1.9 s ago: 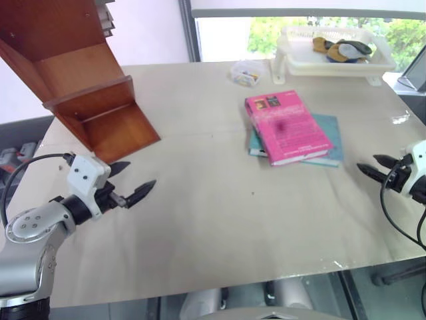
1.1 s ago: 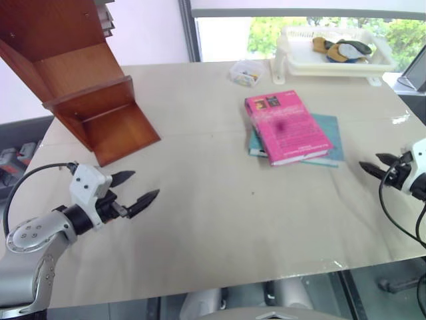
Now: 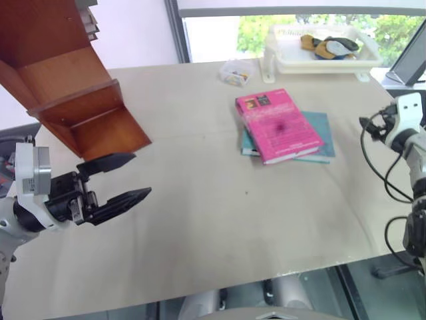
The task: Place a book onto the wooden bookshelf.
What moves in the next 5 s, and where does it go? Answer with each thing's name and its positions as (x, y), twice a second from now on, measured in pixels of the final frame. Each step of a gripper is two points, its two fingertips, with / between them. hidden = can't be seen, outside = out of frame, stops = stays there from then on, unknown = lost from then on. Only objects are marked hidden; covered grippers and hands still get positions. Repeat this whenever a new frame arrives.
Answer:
pink book: (278, 125) (276, 125) (258, 126) (240, 127) (239, 127) (232, 137) (223, 154) (221, 161) (222, 161) (213, 165) (207, 171)
teal book: (288, 136) (286, 135) (267, 137) (247, 138) (246, 138) (241, 147) (234, 162) (233, 167) (233, 167) (231, 169) (230, 170)
left gripper: (136, 155)/(152, 189) (139, 147)/(153, 184) (134, 150)/(150, 186) (130, 152)/(147, 188) (129, 151)/(148, 186) (128, 150)/(147, 185) (125, 148)/(146, 184) (126, 156)/(146, 191) (124, 181)/(140, 211) (123, 190)/(139, 218) (125, 190)/(141, 217)
right gripper: (359, 119)/(379, 112) (337, 111)/(341, 107) (308, 119)/(312, 117) (279, 126)/(283, 126) (279, 127)/(282, 125) (272, 134)/(280, 129) (262, 145)/(274, 137) (283, 140)/(293, 130) (260, 132)/(271, 120) (241, 145)/(248, 129) (234, 153)/(239, 135)

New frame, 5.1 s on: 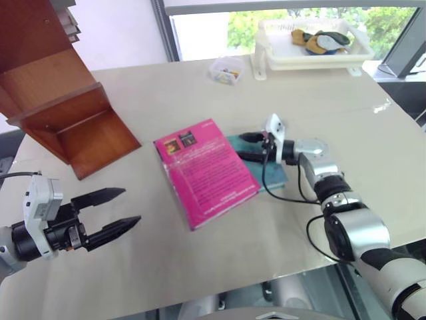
pink book: (206, 173) (210, 171) (215, 169) (220, 169) (225, 165) (226, 171) (227, 177) (225, 178) (228, 158) (238, 74) (211, 30)
teal book: (230, 170) (234, 169) (238, 167) (242, 167) (246, 167) (249, 170) (249, 173) stops
left gripper: (126, 190)/(141, 217) (142, 183)/(153, 203) (180, 172)/(178, 177) (190, 158)/(190, 178) (196, 164)/(194, 174) (198, 171)/(196, 181) (193, 168)/(195, 182) (190, 171)/(191, 181) (195, 155)/(194, 163) (209, 80)/(207, 84) (184, 46)/(182, 33)
right gripper: (233, 154)/(238, 136) (259, 159)/(265, 140) (296, 181)/(299, 158) (304, 187)/(307, 161) (306, 189)/(309, 163) (307, 187)/(311, 163) (307, 187)/(311, 163) (307, 189)/(311, 164) (313, 183)/(317, 160) (337, 151)/(346, 131) (358, 119)/(366, 101)

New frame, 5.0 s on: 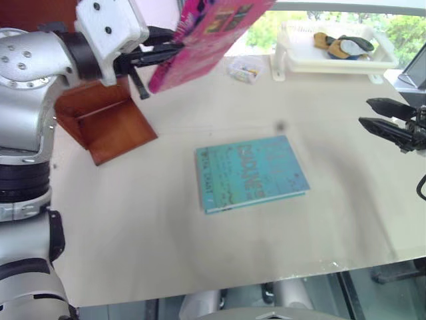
pink book: (211, 30) (150, 15) (70, 49) (67, 57) (80, 70) (84, 73) (85, 73) (88, 73) (96, 71) stops
left gripper: (184, 46)/(182, 33) (130, 15)/(126, 2) (42, 49)/(37, 31) (37, 61)/(26, 39) (40, 87)/(17, 37) (40, 101)/(10, 42) (36, 106)/(5, 45) (85, 89)/(60, 38) (188, 85)/(159, 54) (217, 83)/(183, 51) (216, 89)/(186, 51)
right gripper: (358, 119)/(366, 101) (347, 118)/(353, 101) (342, 119)/(348, 101) (340, 120)/(345, 102) (342, 121)/(347, 103) (353, 119)/(354, 99) (383, 106)/(371, 86) (384, 104)/(371, 84) (385, 101)/(374, 81) (387, 99)/(377, 79) (389, 99)/(379, 79)

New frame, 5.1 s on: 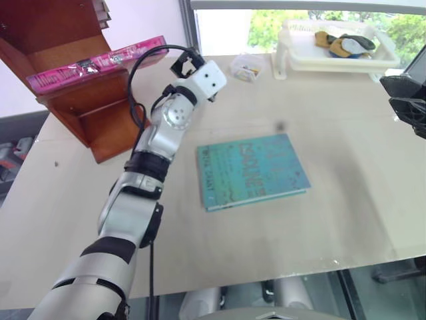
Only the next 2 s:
pink book: (97, 71) (91, 72) (86, 74) (90, 73) (92, 73)
left gripper: (216, 90)/(187, 51) (205, 70)/(174, 33) (197, 51)/(159, 26) (193, 23)/(143, 20) (205, 135)/(178, 121)
right gripper: (389, 99)/(379, 79) (393, 99)/(384, 79) (398, 101)/(390, 80) (402, 109)/(395, 88) (403, 129)/(398, 111)

